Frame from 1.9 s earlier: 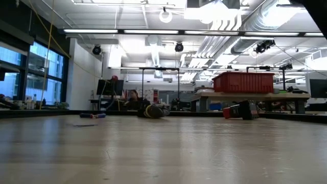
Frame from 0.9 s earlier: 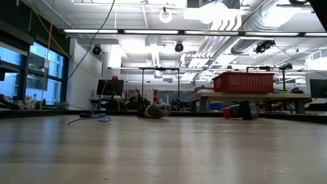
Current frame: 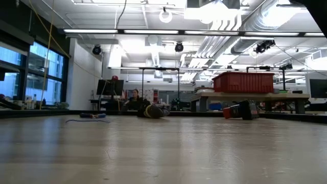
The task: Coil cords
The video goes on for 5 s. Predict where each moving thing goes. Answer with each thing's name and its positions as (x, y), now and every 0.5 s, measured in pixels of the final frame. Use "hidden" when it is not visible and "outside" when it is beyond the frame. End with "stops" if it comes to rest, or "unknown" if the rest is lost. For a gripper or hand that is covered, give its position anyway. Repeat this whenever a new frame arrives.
blue cord: (110, 66) (123, 66) (128, 68) (138, 65) (119, 64) (150, 62) (158, 61) (156, 61) (150, 62) (130, 63) (137, 61)

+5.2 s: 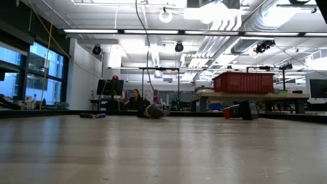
blue cord: (147, 59) (128, 60) (112, 59) (109, 57) (106, 55) (110, 54) (121, 52) (119, 50) (127, 48) stops

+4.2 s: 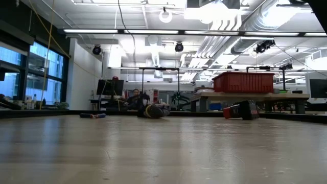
blue cord: (134, 47) (131, 47) (129, 47) (126, 47) (136, 42) (138, 39) (135, 37) (138, 37) (145, 36) (151, 36) (149, 33)

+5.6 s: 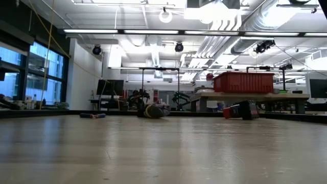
blue cord: (144, 30) (112, 28) (127, 28) (124, 28) (147, 25) (127, 24) (127, 24) (131, 23) (136, 21) hidden hidden

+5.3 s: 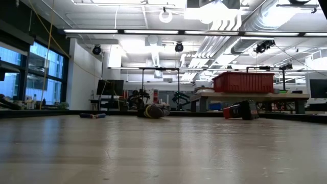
blue cord: hidden hidden (108, 3) hidden hidden hidden (124, 15) hidden (117, 13) hidden hidden

